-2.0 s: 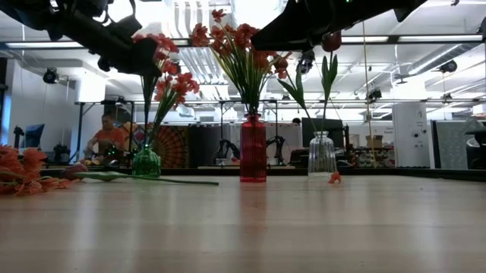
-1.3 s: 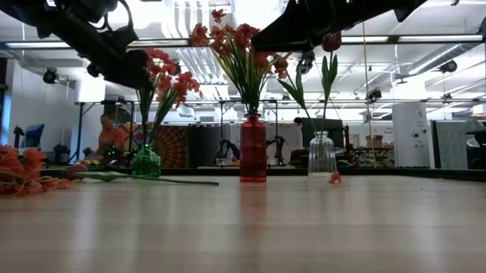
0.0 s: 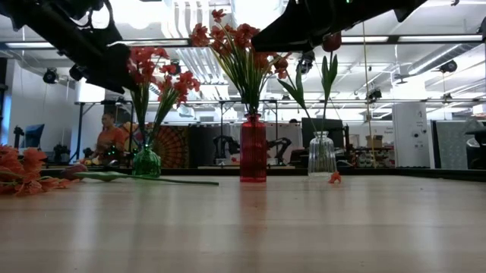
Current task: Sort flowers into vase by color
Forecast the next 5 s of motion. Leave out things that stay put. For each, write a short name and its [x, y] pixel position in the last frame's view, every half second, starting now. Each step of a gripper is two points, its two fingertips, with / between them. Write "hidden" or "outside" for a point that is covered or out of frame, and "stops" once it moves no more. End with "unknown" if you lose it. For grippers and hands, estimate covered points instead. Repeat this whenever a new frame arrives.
robot's left gripper: [125, 91]/[137, 90] [119, 90]/[131, 85] [112, 99]/[126, 91] [104, 91]/[118, 81] [122, 73]/[130, 58] [124, 55]/[127, 37] [137, 21]/outside [142, 11]/outside [135, 7]/outside [134, 10]/outside [134, 11]/outside
robot's right gripper: [252, 42]/[255, 48] [252, 42]/[255, 47] [254, 44]/[256, 49] [254, 45]/[257, 50] [252, 39]/[255, 45] [249, 6]/[251, 19] outside/[241, 11] [194, 26]/[202, 39] [160, 62]/[175, 70] [130, 79]/[148, 85] [116, 107]/[136, 111]

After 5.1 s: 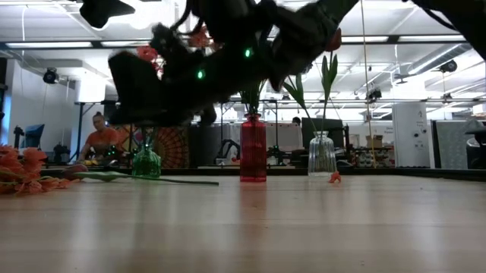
dark red tulip: [131, 177] [131, 177] [130, 177] [133, 178] [149, 178] [168, 177] [181, 178] [188, 181] [190, 181] [192, 181] [195, 181]
robot's left gripper: [134, 11]/outside [135, 11]/outside [135, 12]/outside [135, 12]/outside [136, 12]/outside [136, 12]/outside [145, 15]/outside [162, 6]/outside [159, 13]/outside [167, 22]/[160, 6] [166, 23]/[162, 9]
robot's right gripper: [118, 116]/[138, 120] [142, 152]/[160, 151] [163, 181]/[180, 178] [170, 192]/[173, 191] [190, 184]/[190, 184] [235, 170]/[235, 170] [251, 186]/[253, 185] [197, 161]/[208, 159] [176, 146]/[189, 148] [171, 182]/[185, 181] [178, 181]/[179, 181]

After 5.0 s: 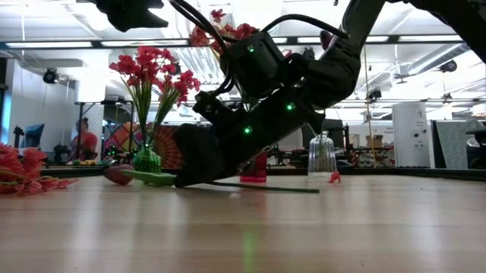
dark red tulip: [195, 181] [217, 132] [261, 53] [277, 1] [261, 0] [256, 0] stops
robot's left gripper: [166, 23]/[162, 9] [164, 25]/[159, 11] [157, 21]/[152, 4] [175, 4]/outside outside outside outside outside outside outside outside
robot's right gripper: [178, 181]/[179, 181] [196, 144]/[196, 144] [235, 37]/[235, 38] outside outside outside outside outside outside stops

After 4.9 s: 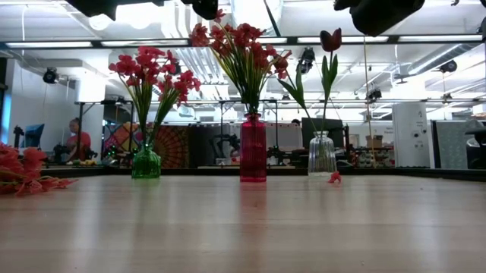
dark red tulip: [253, 0] [250, 0] [234, 0] [229, 0] [228, 0] [237, 0] [268, 0] [292, 0] [308, 10] [323, 35] [324, 58]
robot's left gripper: outside outside [237, 2]/[237, 2] [230, 9]/[230, 9] [229, 11]/[229, 11] [229, 10]/[226, 5] [194, 9]/outside outside outside outside outside
robot's right gripper: outside outside outside outside outside outside outside outside outside [322, 21]/[322, 21] [322, 45]/[322, 45]

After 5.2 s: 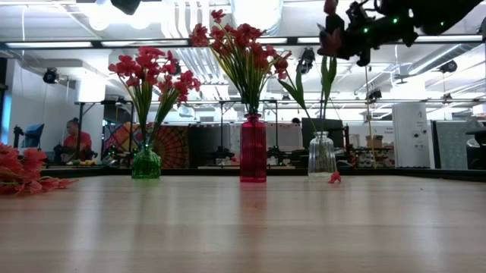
dark red tulip: [325, 67] [325, 74] [328, 71] [330, 73] [331, 77] [330, 80] [331, 90] [329, 103] [327, 104] [327, 107] [327, 108]
robot's left gripper: outside outside outside outside outside outside outside outside outside [164, 26]/[158, 9] [91, 76]/[94, 56]
robot's right gripper: [319, 51]/[319, 51] [319, 59]/[319, 59] [319, 58]/[319, 58] [331, 54]/[331, 54] [324, 63]/[324, 63] [323, 65]/[323, 65] [322, 63]/[322, 63] [320, 62]/[324, 66] [321, 65]/[328, 72] [332, 71]/[341, 79] [350, 84]/[360, 92]

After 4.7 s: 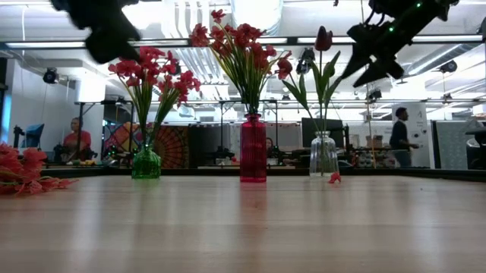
red flower bunch: [11, 174] [11, 174] [11, 174] [11, 174] [11, 174] [28, 173] [74, 90] [69, 14] [144, 0] [207, 0] [215, 0]
robot's left gripper: [145, 55]/[141, 38] [55, 80]/[60, 59] outside outside outside outside outside outside outside outside outside
robot's right gripper: [343, 76]/[353, 83] [349, 82]/[359, 91] [350, 81]/[358, 90] [349, 80]/[357, 89] [349, 80]/[357, 89] [354, 83]/[362, 92] [368, 62]/[374, 74] [360, 34]/[361, 52] [356, 18]/[352, 39] [341, 5]/[330, 26] outside/[288, 9]

